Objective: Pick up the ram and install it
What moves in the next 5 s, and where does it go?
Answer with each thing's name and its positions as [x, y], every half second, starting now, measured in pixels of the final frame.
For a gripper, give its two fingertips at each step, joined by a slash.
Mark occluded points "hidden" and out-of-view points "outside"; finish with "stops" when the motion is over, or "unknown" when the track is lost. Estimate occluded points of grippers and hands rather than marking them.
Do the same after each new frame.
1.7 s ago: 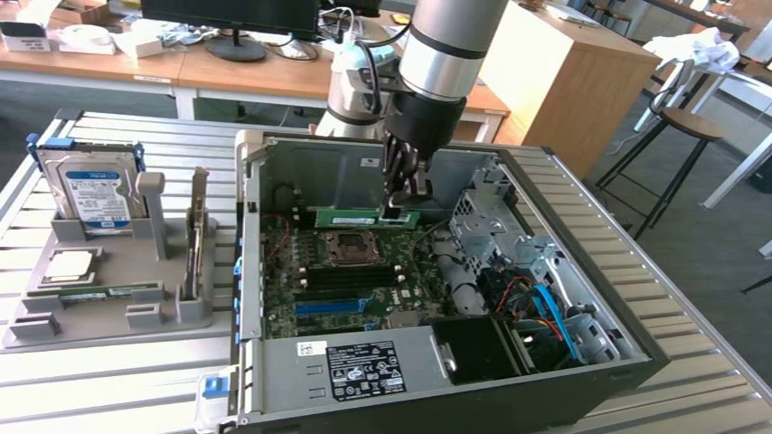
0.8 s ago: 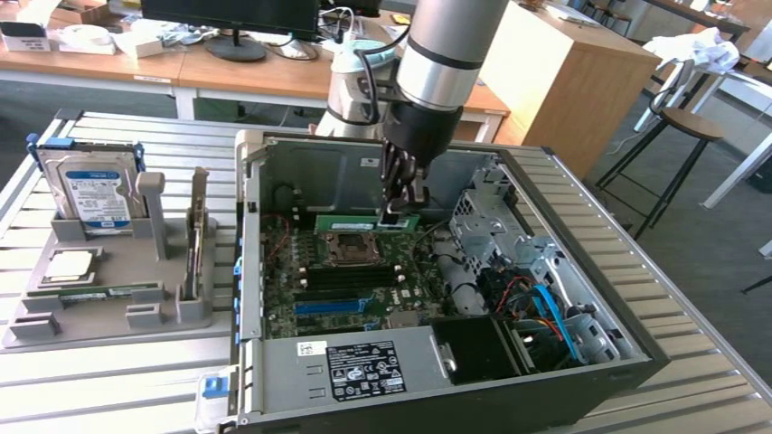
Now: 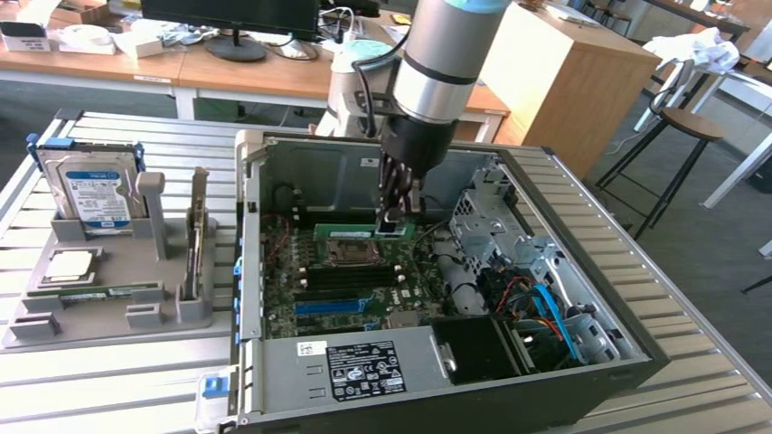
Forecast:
green RAM stick: [364, 233] [364, 235] [364, 238] [364, 240] [364, 243] [363, 247] [363, 252] [362, 256] stops
robot gripper: [386, 233]/[387, 228] [386, 235]/[387, 230] [386, 238]/[387, 233] [386, 240]/[387, 235] [386, 243]/[387, 238] [385, 247]/[386, 242] [384, 251]/[385, 246] [383, 255]/[384, 250] stops

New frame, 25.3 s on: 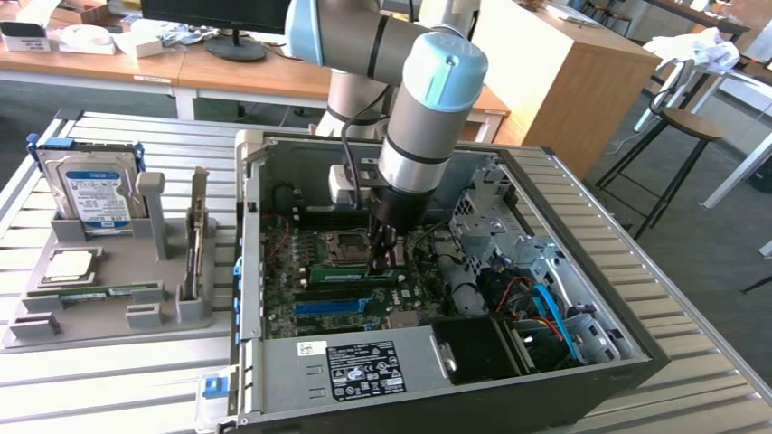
robot gripper: [375, 275]/[376, 270] [375, 275]/[376, 270] [375, 276]/[376, 271] [375, 277]/[376, 272] [375, 278]/[376, 272] [376, 279]/[376, 271] [377, 280]/[376, 270] [378, 278]/[377, 266] [379, 272]/[378, 260] [383, 262]/[381, 250] [385, 256]/[384, 244]

